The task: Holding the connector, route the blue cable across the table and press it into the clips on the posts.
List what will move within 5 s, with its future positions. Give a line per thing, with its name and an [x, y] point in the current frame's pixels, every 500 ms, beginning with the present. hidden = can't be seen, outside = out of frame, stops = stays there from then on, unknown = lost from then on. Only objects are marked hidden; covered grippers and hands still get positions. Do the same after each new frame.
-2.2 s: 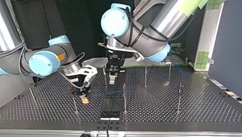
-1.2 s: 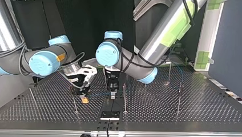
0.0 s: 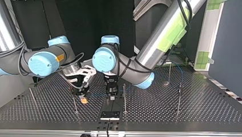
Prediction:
robot's left gripper: [113, 99] [112, 97] [112, 97] [114, 96] [114, 92] [113, 85] [114, 80] [115, 72] [117, 64] [117, 63] [115, 67]
robot's right gripper: [87, 97] [87, 97] [87, 97] [86, 97] [87, 94] [90, 84] [90, 78] [93, 70] [92, 67] stops

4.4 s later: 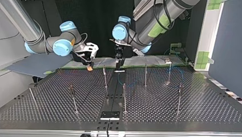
blue cable with connector: [145, 72] [145, 72] [145, 72] [144, 73] [143, 73] [143, 73] [142, 73] [142, 73] [141, 73] stops
robot's left gripper: [117, 62] [115, 67] [116, 69] [116, 78] [115, 82] [114, 78] [110, 71] [104, 61] [96, 61] [95, 60] [92, 65]
robot's right gripper: [91, 66] [91, 67] [90, 68] [86, 70] [83, 73] [83, 74] [83, 73] [82, 73] [80, 72] stops

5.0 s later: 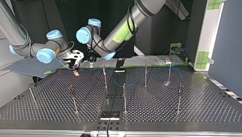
blue cable with connector: [140, 73] [140, 73] [140, 73] [140, 73] [139, 73] [137, 73] [134, 74] [131, 75] [130, 76] stops
robot's left gripper: [92, 65] [93, 69] [94, 72] [93, 73] [94, 72] [92, 75] [89, 81] [86, 83] [85, 86] [80, 79] [81, 84]
robot's right gripper: [79, 71] [79, 71] [79, 72] [79, 72] [78, 73] [72, 80] [68, 82] [62, 89] [59, 91] [58, 88] [58, 89]

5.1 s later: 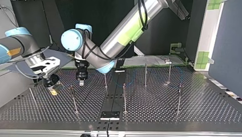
robot's left gripper: [82, 85] [86, 94] [87, 96] [86, 93] [87, 89] [79, 79] [91, 82] [100, 80] [97, 74] [99, 67] [102, 61]

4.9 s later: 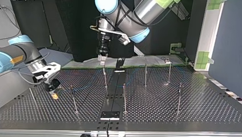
robot's left gripper: [101, 62] [105, 57] [110, 51] [114, 45] [119, 40] [124, 34] [127, 30] stops

